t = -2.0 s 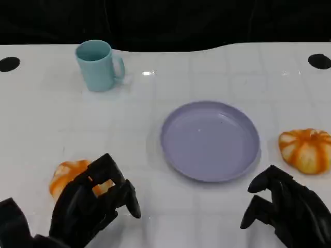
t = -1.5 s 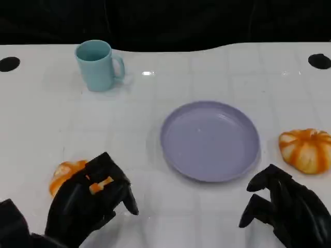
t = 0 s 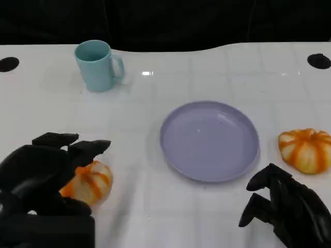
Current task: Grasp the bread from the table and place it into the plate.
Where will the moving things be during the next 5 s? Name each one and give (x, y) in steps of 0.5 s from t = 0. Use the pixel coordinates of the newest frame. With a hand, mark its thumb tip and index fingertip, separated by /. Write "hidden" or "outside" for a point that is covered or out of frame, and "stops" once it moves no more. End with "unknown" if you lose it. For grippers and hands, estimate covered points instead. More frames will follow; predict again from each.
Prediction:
orange-striped bread roll: (81, 184) (81, 184) (81, 185) (83, 183) (87, 179) (94, 172) (114, 151) (133, 129) (157, 115) (184, 113) (203, 114)
left black robot hand: (89, 211)/(110, 143) (81, 211)/(105, 150) (81, 209)/(103, 159) (85, 204)/(101, 162) (90, 198)/(100, 164) (98, 189)/(104, 161) (120, 169)/(123, 139) (141, 149)/(142, 118) (165, 135)/(166, 103) (190, 133)/(194, 101) (207, 133)/(213, 102)
right black robot hand: (241, 226)/(248, 189) (240, 226)/(247, 189) (240, 227)/(247, 190) (240, 227)/(247, 190) (240, 228)/(247, 190) (240, 228)/(247, 191) (240, 228)/(247, 191) (240, 228)/(247, 191) (239, 229)/(246, 191) (238, 231)/(245, 194) (237, 233)/(244, 195)

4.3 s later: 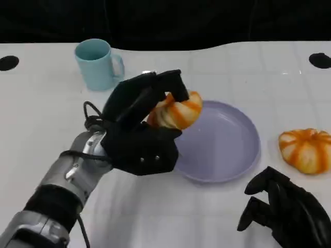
orange-striped bread roll: (174, 113) (198, 113) (211, 115) (208, 126) (205, 136) (203, 142) stops
left black robot hand: (181, 133)/(184, 100) (203, 133)/(208, 101) (214, 133)/(221, 104) (212, 139)/(221, 104) (211, 145)/(221, 103) (209, 145)/(222, 99) (206, 139)/(219, 94) (189, 139)/(200, 107) (172, 139)/(182, 120) (154, 148)/(157, 145) (138, 171)/(148, 196)

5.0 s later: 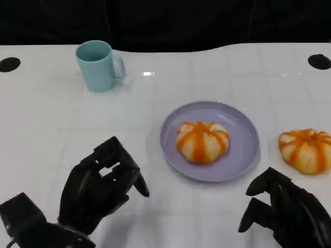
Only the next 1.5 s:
left black robot hand: (138, 171)/(148, 196) (128, 188)/(142, 216) (125, 188)/(138, 217) (124, 188)/(136, 217)

